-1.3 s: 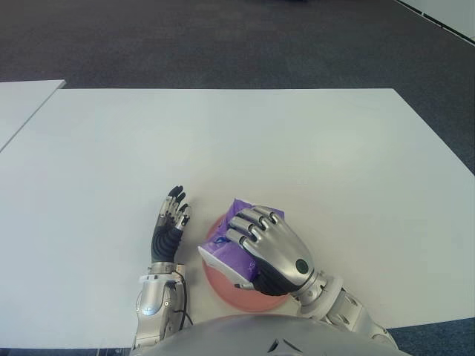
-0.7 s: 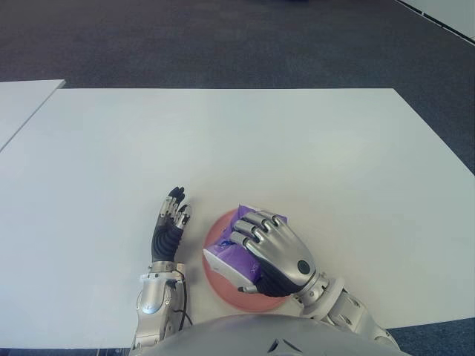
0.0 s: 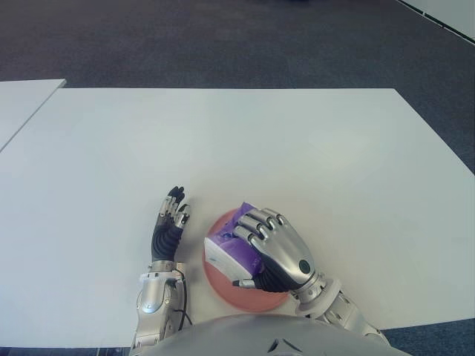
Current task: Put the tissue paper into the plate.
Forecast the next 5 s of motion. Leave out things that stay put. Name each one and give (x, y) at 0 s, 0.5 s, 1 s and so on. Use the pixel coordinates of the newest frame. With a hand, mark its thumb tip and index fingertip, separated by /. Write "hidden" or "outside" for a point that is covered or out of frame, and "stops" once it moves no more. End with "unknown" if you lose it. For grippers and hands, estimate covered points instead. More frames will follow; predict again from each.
purple tissue pack: (243, 244) (233, 262) stops
left robot hand: (186, 205)/(177, 188) (190, 203)/(181, 185) (191, 204)/(184, 185) (192, 204)/(184, 185) (191, 202)/(182, 184) (189, 202)/(180, 185) (186, 201)/(177, 184) (186, 202)/(179, 187) (184, 212)/(174, 195) (182, 222)/(168, 203) (174, 226)/(166, 211)
right robot hand: (233, 283)/(234, 232) (231, 308)/(237, 240) (230, 306)/(221, 224) (231, 306)/(220, 221) (231, 304)/(221, 218) (229, 300)/(220, 216) (232, 286)/(229, 206) (250, 252)/(257, 181) (277, 234)/(284, 190) (305, 216)/(312, 199) (303, 240)/(307, 222)

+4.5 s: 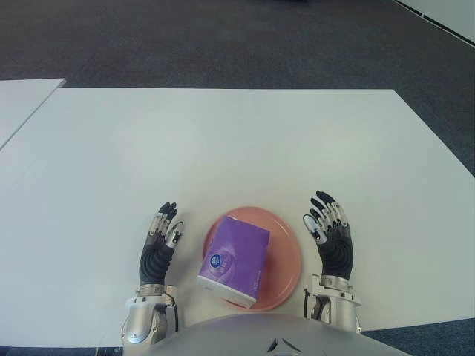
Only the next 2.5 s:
left robot hand: (182, 222)/(168, 203) (174, 226)/(166, 211) (174, 231)/(167, 215) (181, 235)/(168, 215) (185, 233)/(170, 212) (185, 227)/(174, 208)
right robot hand: (305, 216)/(312, 199) (303, 240)/(307, 222) (311, 250)/(310, 231) (321, 247)/(324, 226) (323, 245)/(329, 220) (319, 245)/(325, 216)

